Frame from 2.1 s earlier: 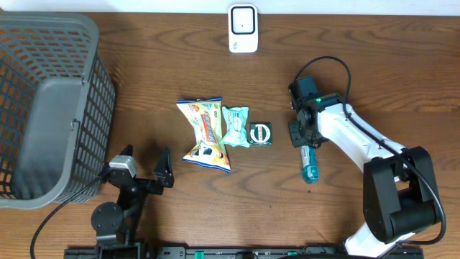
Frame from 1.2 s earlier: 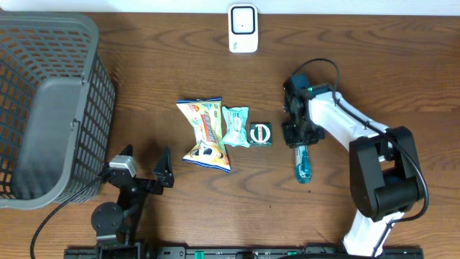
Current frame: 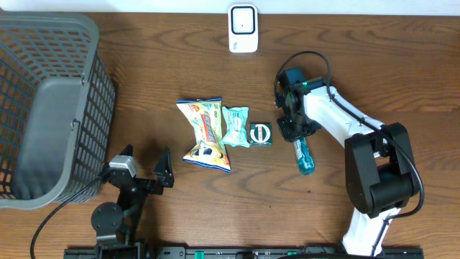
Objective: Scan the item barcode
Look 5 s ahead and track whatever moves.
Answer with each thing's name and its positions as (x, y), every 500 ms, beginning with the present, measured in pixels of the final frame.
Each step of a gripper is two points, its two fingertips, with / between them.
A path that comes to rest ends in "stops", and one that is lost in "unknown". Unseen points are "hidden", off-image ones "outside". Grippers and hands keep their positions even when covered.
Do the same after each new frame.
blue mouthwash bottle: (300, 147) (301, 150) (301, 151) (302, 153) (296, 152) (280, 149) (269, 143) (268, 127) (272, 91) hidden (256, 21)
robot's right gripper: (290, 137)/(298, 134) (290, 138)/(302, 134) (288, 140)/(300, 136) (291, 145)/(300, 142) (291, 145)/(300, 143) (261, 140)/(268, 139) (253, 138)/(256, 138) (251, 118)/(254, 116) (252, 77)/(260, 72) (236, 30)/(245, 23) (243, 9)/(249, 3)

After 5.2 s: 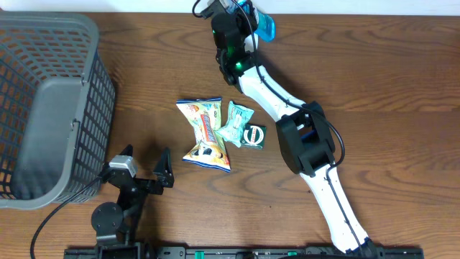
blue mouthwash bottle: (256, 21) (264, 26) (335, 67) (405, 108) (448, 132) hidden hidden (448, 132) stops
robot's right gripper: (241, 7)/(248, 1) (258, 13)/(264, 8) (382, 34)/(389, 29) (440, 95)/(450, 94) (444, 110)/outside (408, 40)/(438, 62) (265, 73)/(296, 79) (237, 129)/(261, 123) (245, 134)/(268, 130) stops

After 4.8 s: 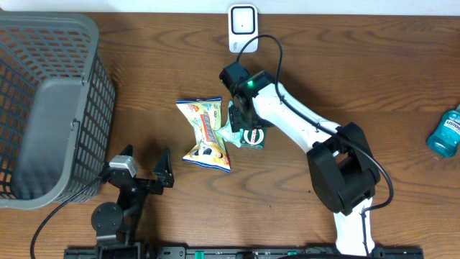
small dark green box with round white logo: (253, 136) (261, 142) (264, 141) (264, 140) (264, 140) (264, 140) (264, 140) (264, 140) (264, 139) (266, 142) (269, 149)
robot's right gripper: (239, 126)/(262, 123) (248, 140)/(269, 136) (257, 140)/(278, 137) (254, 122)/(281, 119) (259, 115)/(285, 116) (266, 106)/(289, 120) (269, 96)/(287, 120) (268, 110)/(283, 133) (253, 119)/(268, 138) (259, 130)/(271, 139) (271, 142)/(279, 147)

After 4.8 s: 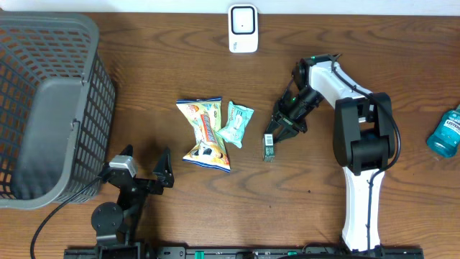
small dark green box with round white logo: (269, 147) (270, 152) (271, 157) (271, 160) (277, 154) (279, 118) (277, 86) (270, 93) (263, 101) (267, 102) (268, 102)
robot's right gripper: (266, 136)/(273, 141) (267, 142)/(287, 155) (254, 144)/(279, 156) (261, 153)/(272, 157) (273, 151)/(276, 152) (280, 104)/(283, 104) (275, 68)/(278, 68) (276, 82)/(282, 83) (272, 105)/(281, 105) (265, 93)/(282, 99) (264, 94)/(279, 103)

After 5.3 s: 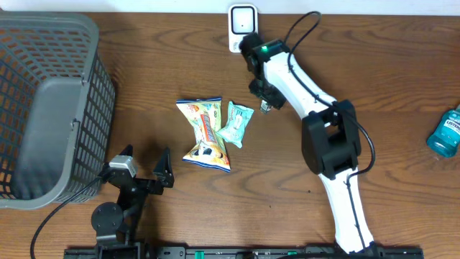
small dark green box with round white logo: (267, 101) (268, 102) (267, 103) (275, 126) (280, 130) hidden hidden hidden hidden hidden (254, 79)
robot's right gripper: (266, 94)/(281, 104) (268, 94)/(279, 102) (268, 102)/(272, 104) (271, 131)/(274, 133) (272, 130)/(276, 132) (282, 68)/(287, 69) (258, 10)/(263, 10) outside (255, 1)/(262, 1) (328, 34)/(350, 30) (254, 67)/(283, 59)

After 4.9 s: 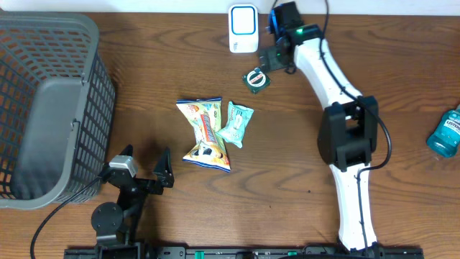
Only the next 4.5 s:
small dark green box with round white logo: (256, 80) (246, 77) (235, 73) (227, 70) (226, 70) hidden hidden hidden hidden (431, 114)
robot's right gripper: (263, 64)/(293, 57) (242, 74)/(270, 65) (236, 88)/(262, 77) (226, 70)/(254, 65) (204, 71)/(235, 72) (214, 63)/(244, 68) (224, 70)/(244, 74) (249, 79)/(265, 81) (368, 85)/(384, 92) (426, 99)/(451, 122)

